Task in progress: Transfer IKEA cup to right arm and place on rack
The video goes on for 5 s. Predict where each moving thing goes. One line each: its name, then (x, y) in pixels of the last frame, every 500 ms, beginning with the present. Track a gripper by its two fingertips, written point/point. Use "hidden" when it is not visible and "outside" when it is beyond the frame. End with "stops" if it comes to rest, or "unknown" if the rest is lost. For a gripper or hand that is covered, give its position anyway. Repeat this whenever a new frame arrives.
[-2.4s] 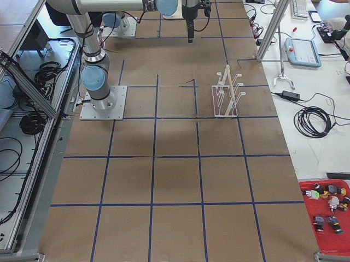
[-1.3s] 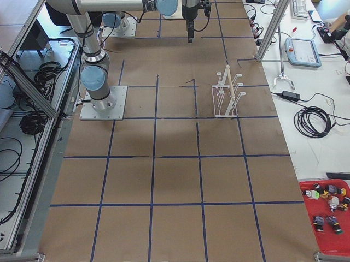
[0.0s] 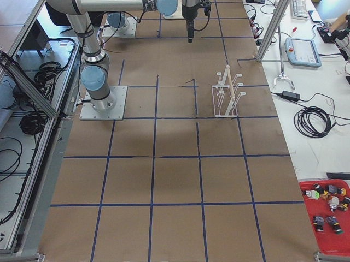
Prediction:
robot's left gripper: outside outside (188, 2)/(188, 7) (185, 8)/(186, 14) (186, 9)/(186, 15) (186, 9)/(187, 13) (187, 8)/(187, 8) outside outside outside outside
robot's right gripper: (189, 31)/(190, 42) (190, 31)/(191, 42) (202, 30)/(202, 42) (211, 23)/(207, 36) (214, 18)/(209, 34) (208, 7)/(204, 24) (206, 5)/(201, 21) stops

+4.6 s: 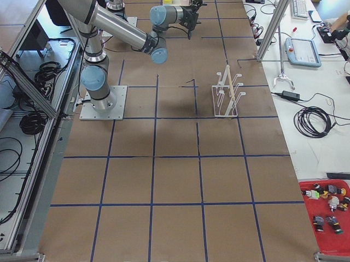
white cup: hidden (216, 0) (212, 3) (204, 9) (200, 13) (199, 14) (199, 15) (199, 15) (199, 15) (200, 15) (207, 18)
robot's left gripper: outside outside outside (196, 9)/(196, 9) (194, 11)/(194, 11) (194, 11)/(193, 11) (194, 11)/(193, 11) (194, 11)/(193, 11) (194, 10)/(194, 10) (199, 9)/(192, 8) (203, 2)/outside
robot's right gripper: (206, 6)/(201, 22) (206, 7)/(200, 23) (201, 10)/(196, 25) (202, 13)/(194, 27) (202, 16)/(193, 29) (203, 15)/(194, 26) (205, 13)/(196, 24) (206, 13)/(197, 23) (205, 13)/(198, 22) (206, 13)/(199, 21) (214, 13)/(207, 22)

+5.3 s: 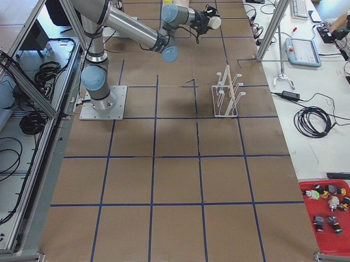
white cup: (213, 21) (225, 33) (234, 44) (240, 53) (246, 63) (244, 68) (241, 73) (238, 76) (237, 79) stops
robot's left gripper: outside outside outside outside outside outside outside outside (168, 3)/(168, 9) (167, 8)/(167, 14) (166, 9)/(166, 14)
robot's right gripper: (220, 18)/(215, 29) (231, 28)/(229, 40) (240, 43)/(239, 54) (247, 50)/(248, 59) (250, 58)/(251, 67) (249, 62)/(251, 71) (246, 66)/(247, 74) (244, 65)/(245, 76) (245, 60)/(247, 72) (243, 42)/(245, 55) (231, 25)/(232, 40)

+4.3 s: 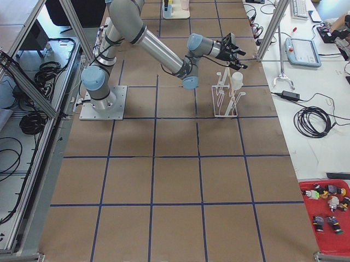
light blue cup: (167, 11) (166, 8) (166, 6) hidden hidden hidden hidden hidden (207, 4) (205, 6) (203, 8)
robot's left gripper: (167, 7)/(167, 13) (167, 9)/(166, 14) (166, 10)/(166, 12) (173, 0)/(173, 1) outside outside outside outside (197, 6)/(197, 6) stops
robot's right gripper: (245, 51)/(247, 63) (237, 31)/(238, 45) (224, 19)/(224, 35) (217, 10)/(215, 28) (215, 12)/(211, 28) (215, 12)/(209, 28) (216, 13)/(209, 27) (213, 10)/(206, 24) (209, 8)/(202, 22) (206, 8)/(198, 22) (204, 7)/(196, 20)

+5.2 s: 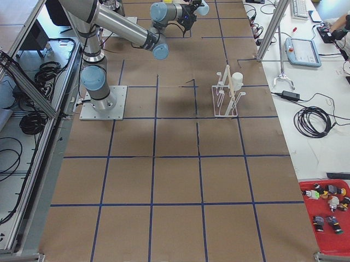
light blue cup: (203, 8) (203, 8) (203, 8) (203, 8) (203, 8) (203, 8) (211, 13) (219, 19) (228, 25) (235, 42) (242, 60)
robot's left gripper: (196, 7)/(195, 7) (196, 7)/(196, 7) (196, 7)/(196, 7) (196, 7)/(196, 7) (196, 7)/(196, 7) (197, 6)/(195, 6) (200, 1)/(193, 1) outside outside outside outside
robot's right gripper: (203, 6)/(196, 20) (203, 4)/(196, 17) (205, 3)/(198, 17) (208, 2)/(201, 15) (208, 3)/(201, 15) (207, 4)/(202, 14) (208, 4)/(203, 14) (221, 9)/(215, 20) (233, 20)/(229, 33) (241, 38)/(238, 51) (246, 57)/(246, 69)

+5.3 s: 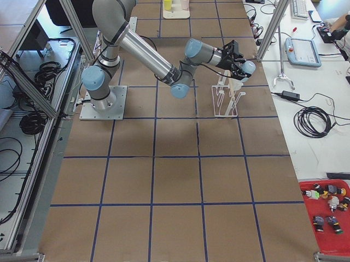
light blue cup: (247, 71) (247, 78) (247, 84) (246, 90) (243, 95) (241, 98) stops
robot's right gripper: (252, 67)/(253, 77) (253, 76)/(255, 86) (253, 81)/(254, 91) (251, 84)/(252, 93) (249, 81)/(251, 95) (254, 73)/(255, 86) (245, 60)/(247, 74) (229, 51)/(230, 65) (205, 43)/(205, 56) (187, 32)/(187, 44) (184, 27)/(184, 39)

